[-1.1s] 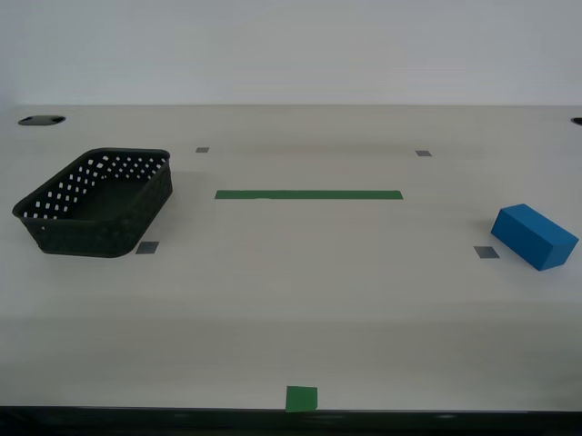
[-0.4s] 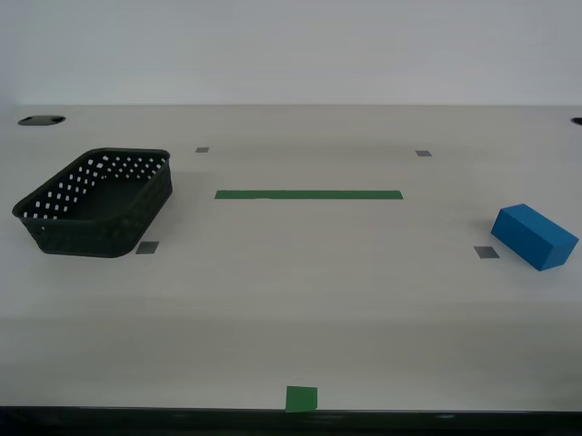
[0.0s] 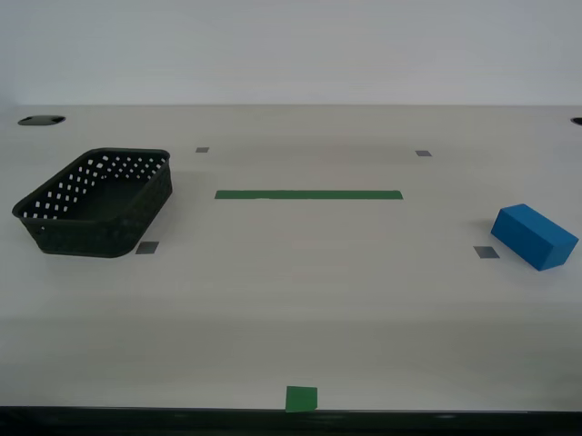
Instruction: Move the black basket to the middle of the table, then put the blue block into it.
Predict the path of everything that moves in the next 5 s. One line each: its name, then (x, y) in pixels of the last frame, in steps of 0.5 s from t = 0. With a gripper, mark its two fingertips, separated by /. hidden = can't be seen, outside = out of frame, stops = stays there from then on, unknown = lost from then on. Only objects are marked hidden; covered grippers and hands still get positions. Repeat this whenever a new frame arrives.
black perforated basket: (96, 202) (96, 202) (96, 202) (96, 202) (96, 201) (108, 182) (158, 125) (245, 94) (302, 118) (318, 158) (318, 177)
left gripper: outside (0, 58)/(4, 57) (30, 135)/(40, 136) (36, 187)/(71, 183) (45, 199)/(75, 197) (65, 180)/(71, 179) (110, 128)/(115, 127) (200, 99)/(205, 98) (257, 116)/(263, 116) (261, 131)/(275, 130) (203, 112)/(223, 109)

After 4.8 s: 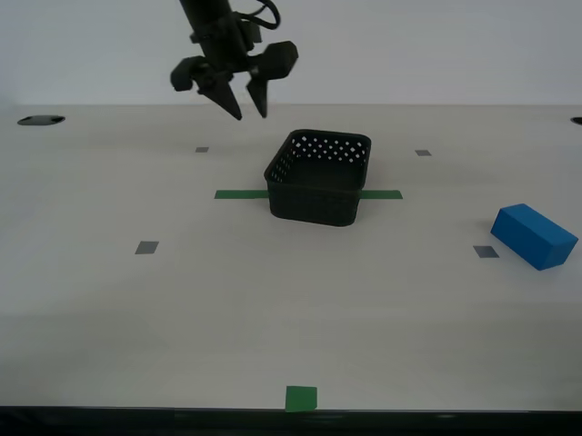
blue block: (534, 237) (534, 237) (534, 237) (528, 232) (499, 202) (470, 173) (416, 141) (321, 105) (325, 144) (327, 168) (327, 168)
left gripper: (240, 120)/(265, 117) (143, 98)/(155, 96) (143, 97)/(153, 95) (143, 95)/(151, 94) (142, 95)/(150, 94) (141, 95)/(150, 94) (141, 103)/(149, 102) (140, 126)/(148, 125) stops
right gripper: outside outside outside (514, 213)/(564, 200) (485, 194)/(529, 183) (457, 176)/(495, 167) (404, 151)/(438, 146) (310, 116)/(343, 114) (317, 126)/(355, 125) (321, 131)/(362, 130) (322, 131)/(361, 129)

